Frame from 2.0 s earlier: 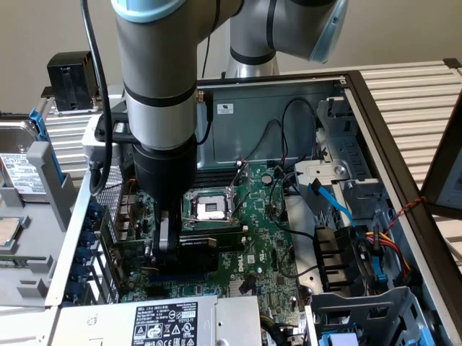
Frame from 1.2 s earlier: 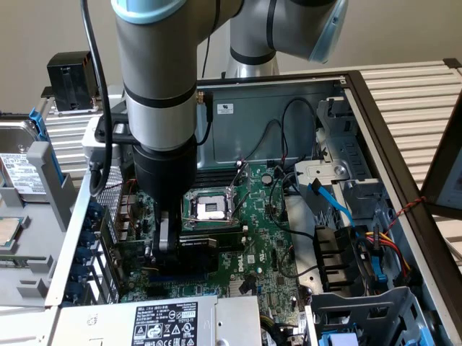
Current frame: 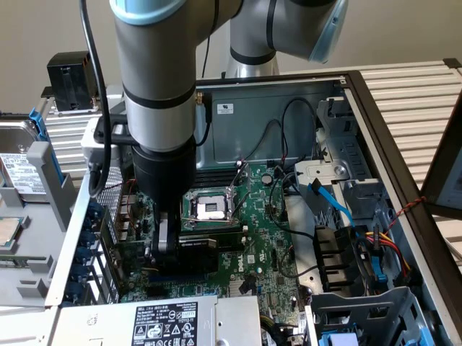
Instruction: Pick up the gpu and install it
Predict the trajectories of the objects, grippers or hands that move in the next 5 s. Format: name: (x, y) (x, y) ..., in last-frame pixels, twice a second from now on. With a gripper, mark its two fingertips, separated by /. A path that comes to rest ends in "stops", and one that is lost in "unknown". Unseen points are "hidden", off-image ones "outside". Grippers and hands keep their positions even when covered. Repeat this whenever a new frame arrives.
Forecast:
black two-finger gripper: (170, 265)/(170, 255) (170, 266)/(170, 256) (170, 266)/(170, 256) (170, 267)/(170, 257) (170, 268)/(170, 258) (170, 268)/(170, 258) (169, 265)/(170, 253) (167, 258)/(169, 240) (165, 251)/(167, 227) (163, 244)/(166, 214) (161, 235)/(163, 210)

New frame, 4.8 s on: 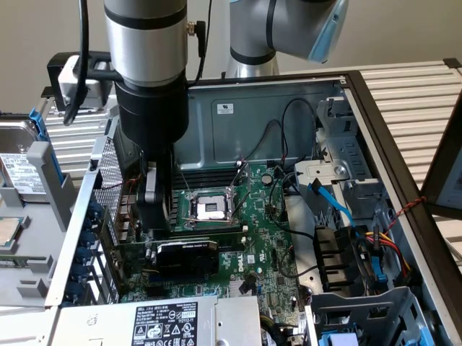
black two-finger gripper: (161, 237)/(164, 207) (161, 231)/(163, 215) (162, 228)/(162, 220) (162, 226)/(162, 222) (162, 226)/(162, 222) (162, 226)/(162, 222) (156, 226)/(157, 222) (153, 227)/(154, 223) (152, 228)/(152, 224) (153, 233)/(154, 229) (155, 237)/(156, 232)

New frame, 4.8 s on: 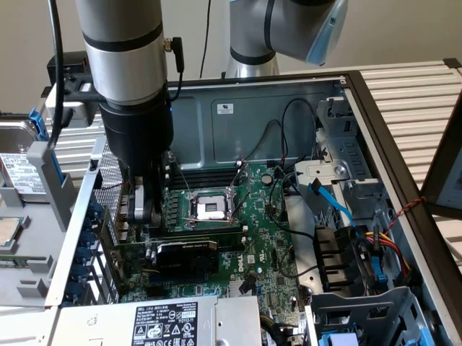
black two-finger gripper: (154, 236)/(155, 231) (156, 238)/(156, 234) (157, 240)/(158, 236) (158, 242)/(159, 238) (159, 244)/(160, 239) (159, 244)/(160, 240) (160, 244)/(161, 240) (166, 242)/(166, 238) (172, 241)/(172, 236) (178, 239)/(178, 235) (184, 237)/(184, 233)

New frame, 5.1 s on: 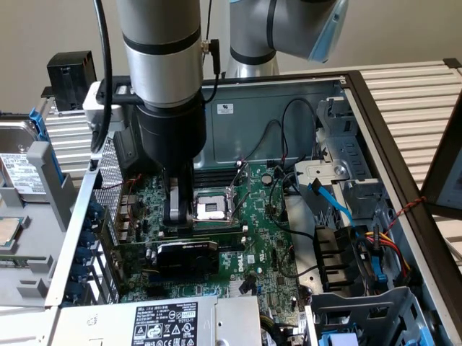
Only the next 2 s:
black two-finger gripper: (185, 237)/(185, 233) (187, 240)/(187, 236) (188, 243)/(188, 239) stops

